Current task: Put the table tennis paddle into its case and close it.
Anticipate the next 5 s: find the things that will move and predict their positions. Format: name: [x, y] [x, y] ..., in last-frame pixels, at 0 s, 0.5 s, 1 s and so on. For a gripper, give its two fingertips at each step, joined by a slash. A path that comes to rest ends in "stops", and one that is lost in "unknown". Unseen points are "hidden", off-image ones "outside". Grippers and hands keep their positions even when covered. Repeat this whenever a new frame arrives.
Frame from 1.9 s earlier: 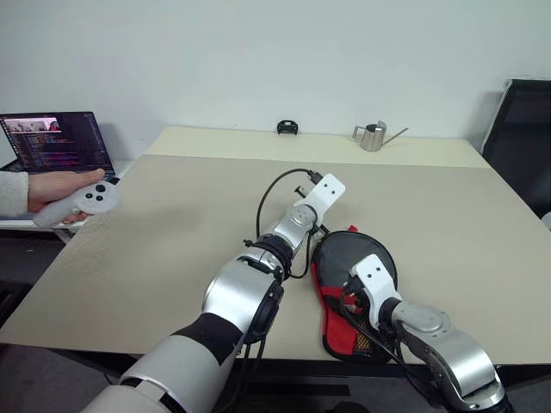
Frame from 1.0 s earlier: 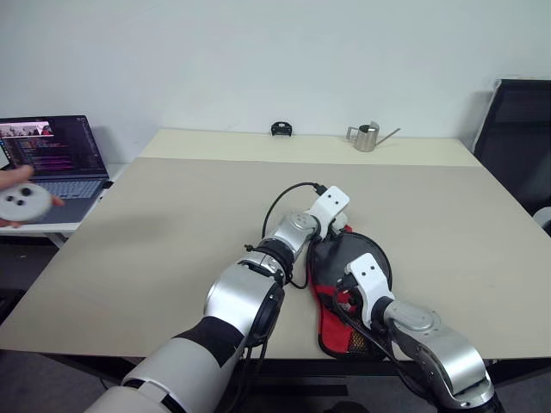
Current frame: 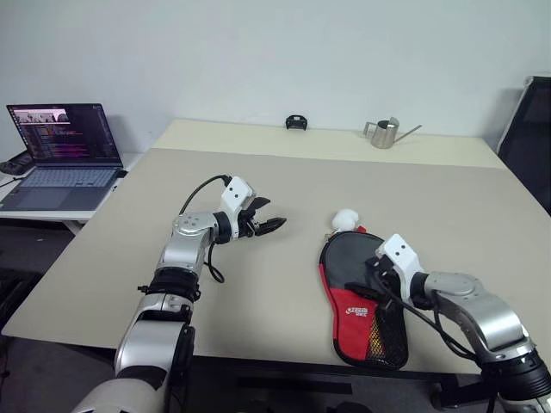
red and black paddle case: [366, 299] [366, 298] [364, 295] [362, 295] [364, 296] [363, 296] [361, 295] stops
white plush zipper charm: [345, 221] [346, 219] [343, 218] [342, 218] [343, 218] [342, 217] [340, 216] [336, 216] [335, 215] [342, 210] [369, 200]
left gripper: [270, 200]/[287, 219] [309, 211]/[322, 236] [349, 248]/[359, 277] [350, 252]/[360, 280] [350, 256]/[360, 283] stops
right gripper: [364, 262]/[344, 286] [381, 268]/[362, 291] [410, 253]/[387, 268] [405, 222]/[381, 235] [362, 203]/[340, 212] [339, 206]/[325, 218] [332, 211]/[322, 220] [329, 215]/[321, 222] [329, 214]/[323, 219] [337, 211]/[331, 216] [363, 198]/[358, 203]

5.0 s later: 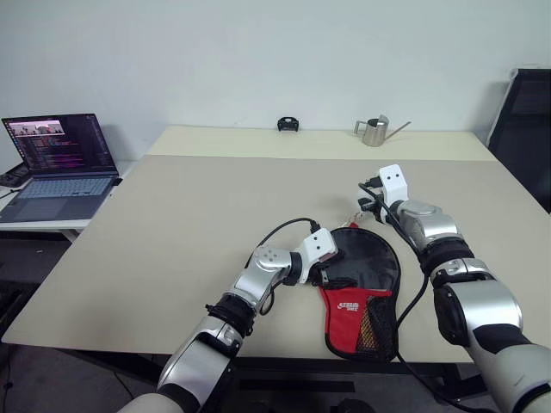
red and black paddle case: [359, 293] [363, 294] [368, 297] [371, 298] [373, 300] [372, 301] [372, 301] [372, 301] [372, 301] [373, 302] [368, 298]
white plush zipper charm: [369, 200] [394, 224] [435, 250] [443, 289] [441, 325] [437, 370] [413, 384] [403, 384] [373, 391] [375, 391] [373, 404]
left gripper: [346, 256]/[357, 282] [350, 256]/[362, 283] [356, 257]/[367, 286] [358, 259]/[369, 287] [359, 260]/[370, 288] [359, 261]/[370, 290] [359, 261]/[370, 290] [359, 261]/[370, 290] [359, 261]/[370, 290] [360, 261]/[371, 290] [321, 245]/[330, 274]
right gripper: [363, 198]/[358, 203] [385, 219]/[379, 224] [424, 248]/[418, 252] [434, 286]/[426, 292] [436, 319]/[427, 328] [433, 366]/[424, 377] [411, 380]/[401, 392] [402, 381]/[392, 393] [389, 362]/[389, 395] [408, 300]/[395, 324] [408, 253]/[396, 273]

